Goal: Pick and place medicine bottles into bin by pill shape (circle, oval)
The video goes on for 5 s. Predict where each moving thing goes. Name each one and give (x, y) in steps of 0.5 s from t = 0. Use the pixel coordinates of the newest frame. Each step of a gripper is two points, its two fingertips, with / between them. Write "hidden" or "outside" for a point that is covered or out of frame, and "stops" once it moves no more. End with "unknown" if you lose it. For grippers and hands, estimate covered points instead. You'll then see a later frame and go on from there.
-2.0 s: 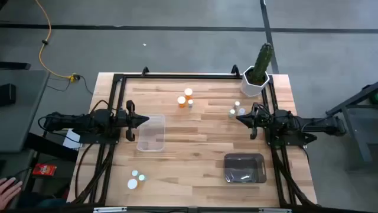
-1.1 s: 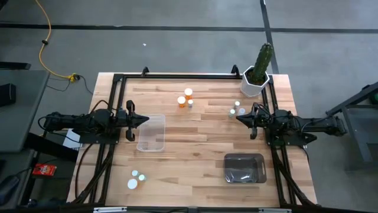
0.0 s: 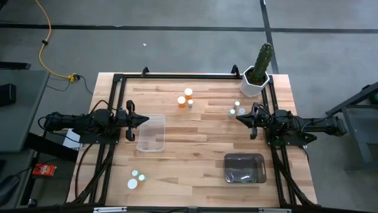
robot's left gripper: (149, 119)/(149, 119) (149, 119)/(149, 119) (149, 119)/(149, 119) (149, 119)/(149, 119) (149, 119)/(149, 119) (149, 119)/(149, 119) (148, 116)/(148, 116) (152, 109)/(152, 109) (158, 112)/(158, 112) stops
robot's right gripper: (236, 117)/(236, 117) (236, 117)/(236, 117) (236, 117)/(236, 117) (236, 117)/(236, 117) (236, 117)/(236, 117) (236, 117)/(236, 117) (244, 105)/(244, 105) (238, 104)/(238, 104) (239, 103)/(243, 100) (241, 105)/(249, 103) (238, 111)/(245, 108)

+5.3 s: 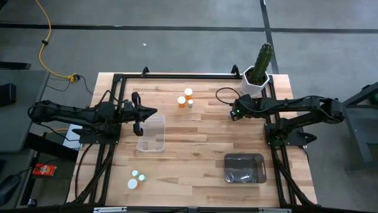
translucent white medicine bottle: hidden hidden hidden (209, 118) (207, 120) (218, 142) hidden hidden hidden hidden (232, 160)
robot's left gripper: (158, 110)/(158, 110) (157, 110)/(157, 110) (158, 110)/(158, 110) (158, 111)/(158, 111) (162, 118)/(162, 118) stops
robot's right gripper: (238, 112)/(246, 109) (239, 111)/(245, 109) (243, 110)/(247, 108) (219, 114)/(221, 111) (208, 121)/(209, 116) (217, 144)/(218, 139) (235, 166)/(238, 162) (232, 163)/(235, 159) (231, 164)/(235, 158) (232, 158)/(236, 150) (224, 131)/(228, 124)

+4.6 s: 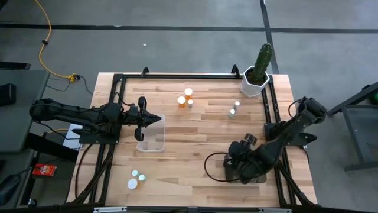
orange pill bottle with white cap: (181, 102) (181, 102) (181, 102) (181, 102) (181, 102) (181, 102) (181, 102) (181, 102) (181, 102) (177, 100) (165, 111)
robot's left gripper: (161, 118)/(161, 118) (161, 118)/(161, 118) (162, 119)/(162, 119) (162, 118)/(162, 118) (164, 110)/(165, 112) (177, 94)/(180, 103) (180, 94)/(185, 101) (180, 96)/(185, 103) (180, 96)/(184, 102) (177, 91)/(180, 97) (162, 112)/(162, 120)
robot's right gripper: (230, 152)/(234, 145) (217, 130)/(221, 123) (202, 115)/(204, 107) stops

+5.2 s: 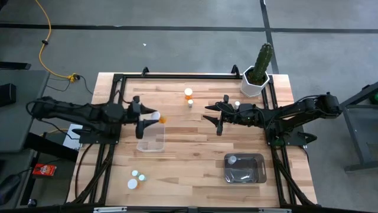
orange pill bottle with white cap: (158, 118) (150, 126) (153, 130) stops
robot's left gripper: (157, 112)/(158, 120) (150, 122)/(152, 129) (153, 126)/(156, 132) (154, 127)/(156, 134) (154, 127)/(156, 134) (154, 127)/(156, 134) (154, 127)/(156, 133) (153, 126)/(155, 133) (153, 127)/(156, 134) (154, 124)/(157, 134) (165, 112)/(166, 123)

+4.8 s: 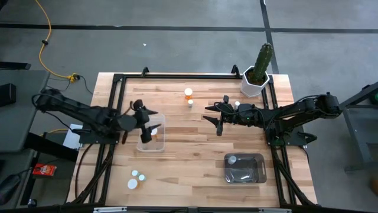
small green vial with white cap: hidden hidden hidden hidden hidden hidden hidden (190, 118) (188, 120) (183, 124) (180, 127)
robot's left gripper: (158, 113)/(161, 124) (166, 111)/(167, 121) (166, 110)/(166, 119) (166, 110)/(166, 119) (166, 110)/(166, 120) (166, 110)/(166, 120) (166, 110)/(166, 120) (168, 114)/(168, 123) (179, 119)/(179, 128) (181, 126)/(180, 134) (181, 127)/(180, 134)
robot's right gripper: (203, 116)/(205, 108) (203, 114)/(205, 107) (217, 109)/(223, 105) (230, 112)/(237, 110) (228, 111)/(235, 109) (229, 112)/(234, 110) (217, 109)/(220, 107) (192, 116)/(194, 112) (188, 122)/(189, 118) (181, 128)/(182, 124) (181, 128)/(181, 124)

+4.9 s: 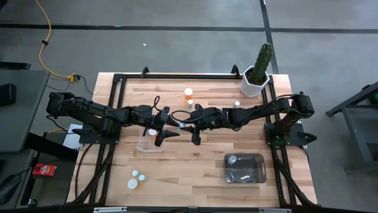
small green vial with white cap: (180, 127) (180, 126) (180, 125) (174, 122) (161, 120) (154, 121) (152, 135) (151, 142) (151, 144) stops
robot's left gripper: (181, 127)/(179, 135) (181, 128)/(180, 132) (181, 128)/(180, 131) (177, 123)/(177, 127) (159, 117)/(159, 121) (154, 123)/(155, 126) (151, 142)/(150, 145) (149, 142)/(149, 145) (150, 142)/(150, 146) (147, 143)/(147, 147) (146, 145)/(146, 149)
robot's right gripper: (181, 128)/(181, 124) (180, 128)/(181, 124) (180, 127)/(181, 122) (182, 123)/(184, 115) (183, 122)/(186, 114) stops

